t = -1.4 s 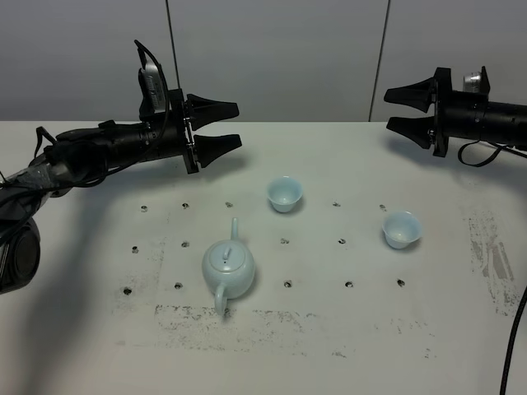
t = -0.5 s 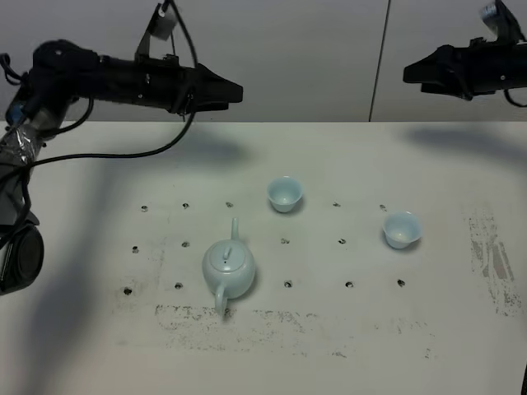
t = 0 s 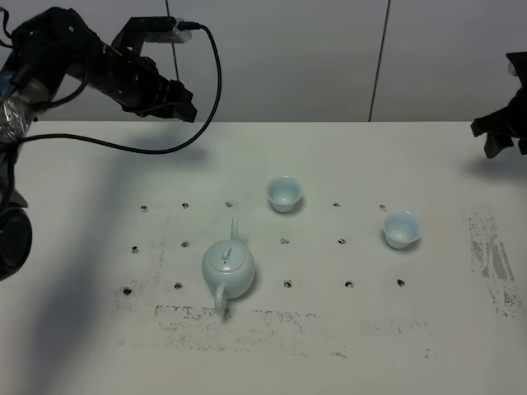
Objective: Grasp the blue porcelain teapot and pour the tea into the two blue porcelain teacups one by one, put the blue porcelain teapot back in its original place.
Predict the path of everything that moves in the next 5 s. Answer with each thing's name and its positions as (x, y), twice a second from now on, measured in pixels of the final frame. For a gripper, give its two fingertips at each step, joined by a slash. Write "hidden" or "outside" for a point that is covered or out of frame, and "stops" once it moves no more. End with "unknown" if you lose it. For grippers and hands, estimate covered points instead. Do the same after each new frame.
left gripper: (183, 115)/(196, 115) (169, 135)/(188, 131) (154, 154)/(179, 146) (142, 168)/(173, 161) (132, 175)/(168, 175) (126, 180)/(165, 184) (140, 193)/(180, 201) (187, 227)/(226, 242) (228, 290)/(267, 306) (237, 317)/(273, 333) (214, 307)/(244, 325)

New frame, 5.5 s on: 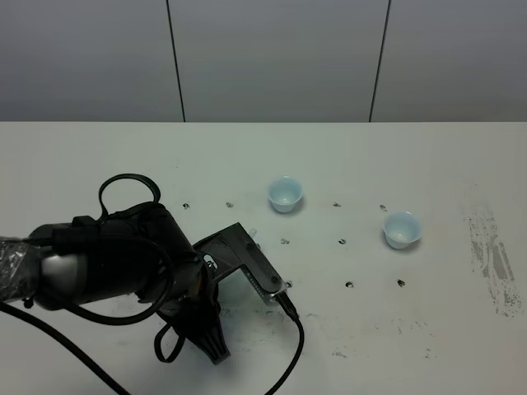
pale blue porcelain teapot: (225, 271) (222, 272) (222, 272) (222, 271) (226, 269) (265, 227) (311, 177) (347, 151) (355, 168) (358, 167) (361, 166)
left gripper: (189, 295)/(213, 323) (164, 271)/(192, 296) (175, 276)/(203, 301) (188, 279)/(211, 301) (198, 284)/(208, 292) (238, 240)/(244, 245) (282, 187)/(288, 191) (317, 154)/(322, 159) (324, 164)/(327, 170) (328, 161)/(330, 167) (332, 158)/(334, 164)

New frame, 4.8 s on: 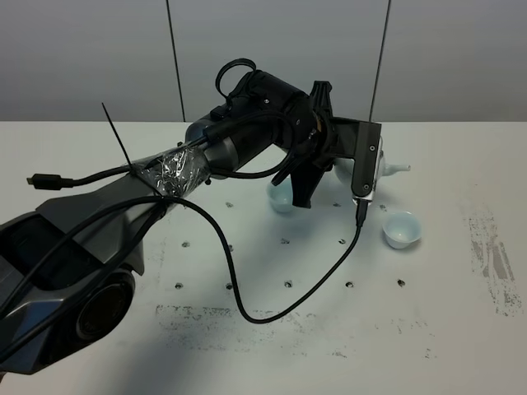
pale blue porcelain teapot: (360, 165) (363, 166) (366, 167) (372, 167) (373, 174) (378, 174) (374, 170) (370, 168) (370, 170) (369, 173) (370, 176)
left gripper: (329, 160)/(332, 165) (335, 156)/(337, 162) (340, 153)/(342, 158) (347, 150)/(350, 156) (352, 153)/(355, 159) (358, 152)/(361, 157) (357, 147)/(360, 152) (354, 145)/(358, 150) (356, 147)/(359, 152) (355, 150)/(358, 155) (355, 153)/(358, 158)

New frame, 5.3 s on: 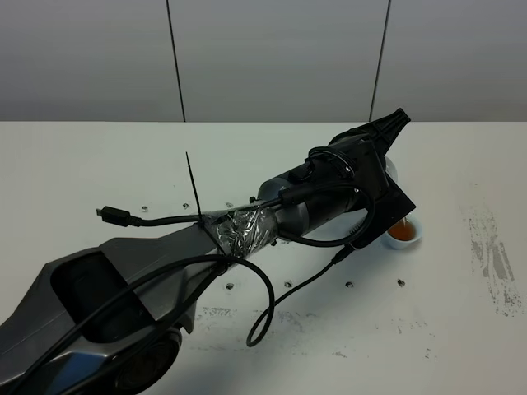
pale blue porcelain teapot: (373, 177) (368, 182) (360, 191) (347, 210) (352, 236) (350, 247) (313, 217) (256, 164) (235, 146) (234, 149) (237, 152)
left gripper: (357, 154)/(360, 159) (345, 161)/(349, 167) (332, 180)/(335, 186) (317, 213)/(321, 219) (323, 246)/(328, 251) (322, 257)/(327, 263) (285, 225)/(289, 231) (227, 168)/(231, 174) (207, 145)/(210, 151) (207, 142)/(209, 148) (211, 140)/(213, 146)

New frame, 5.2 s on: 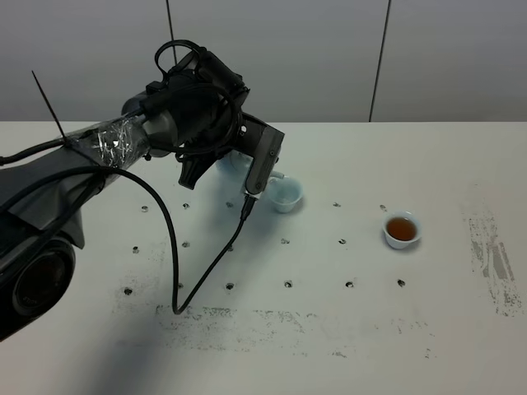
pale blue porcelain teapot: (238, 153) (243, 153) (246, 153) (249, 151) (252, 149) (255, 148) (258, 147) (260, 144) (259, 145) (259, 147) (259, 153)
left gripper: (212, 140)/(215, 146) (219, 137)/(222, 143) (224, 134)/(227, 140) (228, 132)/(231, 137) (233, 129)/(236, 134) (236, 127)/(240, 132) (240, 125)/(243, 130) (244, 122)/(247, 127) (243, 122)/(246, 127) (243, 124)/(246, 129) (243, 130)/(246, 135)

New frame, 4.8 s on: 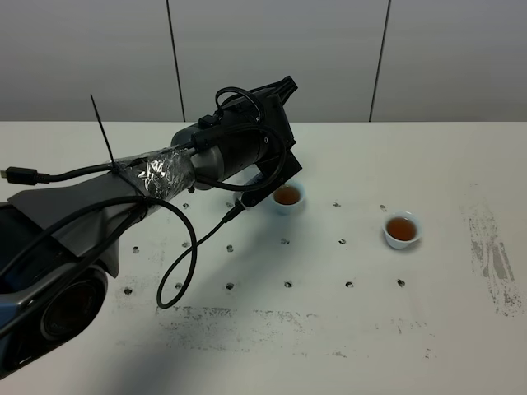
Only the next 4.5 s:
pale blue porcelain teapot: (259, 153) (259, 153) (259, 154) (251, 158) (242, 168) (227, 166) (228, 181) (226, 186) (217, 173) (210, 162)
left gripper: (243, 130)/(246, 135) (243, 130)/(247, 135) (242, 132)/(245, 137) (228, 140)/(231, 146) (214, 165)/(217, 171) (201, 179)/(207, 183) (204, 197)/(210, 202) (204, 203)/(209, 207) (195, 191)/(200, 195) (187, 180)/(193, 184)

